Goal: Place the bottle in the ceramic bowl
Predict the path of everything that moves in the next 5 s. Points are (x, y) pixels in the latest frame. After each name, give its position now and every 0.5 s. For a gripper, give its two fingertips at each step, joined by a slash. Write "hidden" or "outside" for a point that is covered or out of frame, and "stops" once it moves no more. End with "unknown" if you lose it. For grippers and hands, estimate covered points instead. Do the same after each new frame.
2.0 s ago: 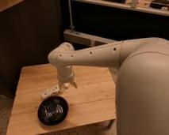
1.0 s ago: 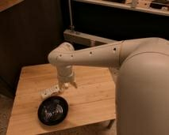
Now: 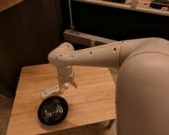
robot's right gripper: (59, 89)/(76, 87) (59, 89)/(76, 87) (56, 93)/(70, 85) (54, 97)/(65, 84) (55, 98)/(64, 83) (58, 99)/(63, 82) (59, 98)/(63, 81) (64, 85)/(62, 69) (70, 78)/(66, 62) (70, 76)/(65, 61) (69, 76)/(63, 62)

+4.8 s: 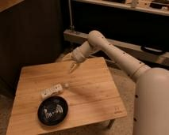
robot's right gripper: (68, 74)/(61, 61) (72, 81)/(66, 68) (70, 87)/(64, 75) (68, 88)/(62, 76) (67, 90)/(61, 78) (67, 91)/(62, 80) (66, 93)/(61, 81) (65, 91)/(62, 84) (64, 91)/(61, 84) (62, 88)/(61, 85) (63, 82)/(63, 81)

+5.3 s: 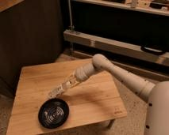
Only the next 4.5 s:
clear plastic bottle with white label: (59, 90) (58, 92) (54, 92) (50, 90) (47, 91) (50, 96) (53, 105) (54, 110) (53, 112) (54, 112)
robot's right gripper: (66, 84)/(66, 83) (66, 87)/(65, 86) (64, 86)/(63, 85) (57, 84)/(57, 83) (54, 84)/(54, 83) (58, 91)/(58, 89) (62, 96)/(61, 94) (61, 103)/(59, 99) (64, 109)/(54, 96) (66, 111)/(53, 94)

